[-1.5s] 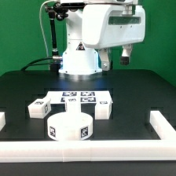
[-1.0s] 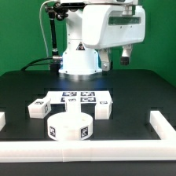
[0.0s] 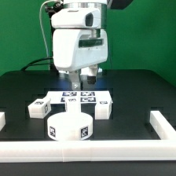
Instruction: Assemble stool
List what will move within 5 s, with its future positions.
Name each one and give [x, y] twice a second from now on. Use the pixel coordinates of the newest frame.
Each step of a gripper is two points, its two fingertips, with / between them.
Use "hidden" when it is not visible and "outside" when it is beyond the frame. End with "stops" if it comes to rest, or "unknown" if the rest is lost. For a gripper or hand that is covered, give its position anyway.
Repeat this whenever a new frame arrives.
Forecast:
white round stool seat: [70, 127] [70, 127] [70, 127] [70, 126] [71, 126] [72, 125] [72, 125] [91, 129] [113, 133] [131, 135] [135, 136]
gripper: [78, 90]/[90, 84] [71, 110]/[81, 103] [72, 116]/[82, 108] [71, 122]/[81, 113] [72, 123]/[80, 116] [74, 122]/[79, 117] [74, 122]/[79, 117] [90, 126]/[94, 121] [114, 130]/[116, 124] [130, 132]/[131, 126] [135, 133]/[137, 127]

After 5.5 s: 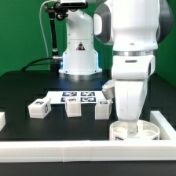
gripper: [133, 134]/[137, 123] [132, 109]/[136, 101] [84, 108]/[95, 101] [74, 109]/[87, 102] [79, 107]/[102, 102] [83, 107]/[110, 103] [85, 106]/[112, 105] [87, 106]/[114, 106] [88, 107]/[114, 107] stops

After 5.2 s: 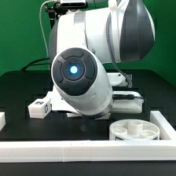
white stool leg: [103, 108] [104, 105] [104, 103] [105, 101] [108, 94] [111, 96] [112, 94] [115, 93] [119, 93] [126, 96] [138, 102]
gripper: [89, 110]/[114, 110] [90, 113]/[115, 113] [97, 113]/[109, 113] [99, 104]/[112, 103] [102, 96]/[116, 95] [104, 97]/[119, 96] [104, 95]/[120, 93] [107, 90]/[124, 89] [108, 87]/[125, 85] [122, 90]/[140, 87] [125, 94]/[143, 91]

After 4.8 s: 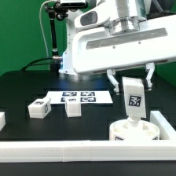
white stool leg: [134, 101] [143, 103] [145, 105] [145, 108] [146, 111] [147, 114] [147, 115] stops
gripper: [124, 93]/[143, 91] [132, 96]/[151, 93] [135, 98]/[153, 95] [140, 102]/[158, 98] [140, 106]/[157, 103] [138, 108]/[156, 105] [137, 108]/[155, 105] [138, 109]/[155, 106] [137, 109]/[155, 106] [133, 110]/[159, 105] [127, 97]/[163, 91]

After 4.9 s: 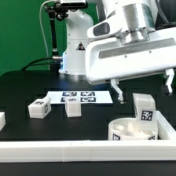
gripper: [128, 101]/[163, 95] [128, 95]/[164, 89] [129, 98]/[164, 91] [129, 96]/[163, 88] [133, 102]/[158, 94] [135, 104]/[151, 95] [147, 104]/[146, 96] [155, 109]/[143, 101] [151, 108]/[145, 103] [147, 109]/[147, 104] [144, 107]/[154, 103]

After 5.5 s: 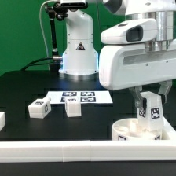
white stool leg: [151, 114] [154, 115] [156, 115] [157, 115] [158, 115] stops
gripper: [144, 107]/[158, 104] [146, 107]/[163, 105] [148, 106]/[166, 106] [148, 105]/[164, 107] [151, 105]/[163, 108] [148, 101]/[169, 107] [148, 92]/outside [149, 95]/outside [148, 97]/outside [152, 98]/outside [155, 99]/[171, 93]

